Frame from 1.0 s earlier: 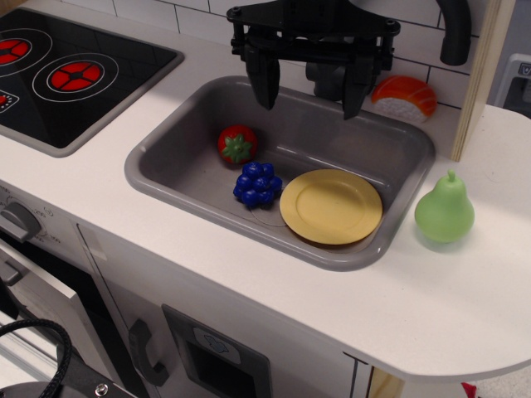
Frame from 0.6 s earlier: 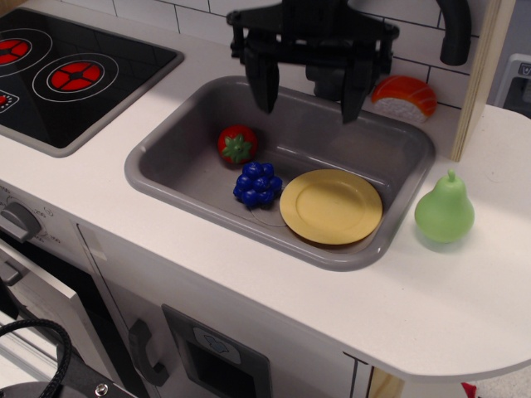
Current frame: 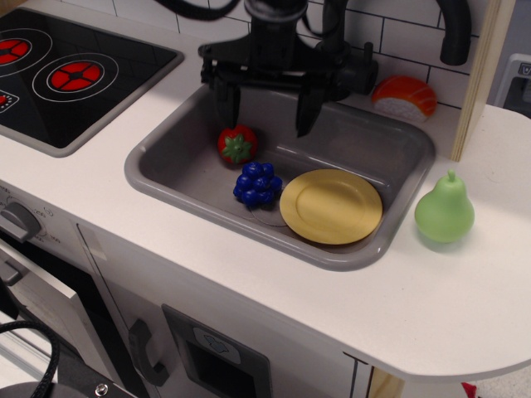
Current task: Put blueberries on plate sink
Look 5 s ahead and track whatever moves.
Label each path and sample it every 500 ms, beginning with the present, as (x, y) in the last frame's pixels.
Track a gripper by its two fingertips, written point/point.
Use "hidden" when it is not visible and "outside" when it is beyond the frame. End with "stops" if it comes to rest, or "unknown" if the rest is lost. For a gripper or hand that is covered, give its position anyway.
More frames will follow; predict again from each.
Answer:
blue toy blueberry cluster: (257, 185) (257, 185) (257, 185) (256, 185) (252, 185) (244, 184) (255, 148) (309, 168) (326, 191) (333, 203) (333, 203)
black robot gripper: (230, 128)/(301, 136) (222, 144)/(286, 150) (222, 167)/(282, 172) (227, 182)/(287, 185) (228, 191)/(280, 195) (220, 190)/(272, 193) (231, 155)/(285, 157) (285, 175)/(339, 177) (302, 197)/(354, 198) (305, 191)/(367, 191) (294, 133)/(363, 130)

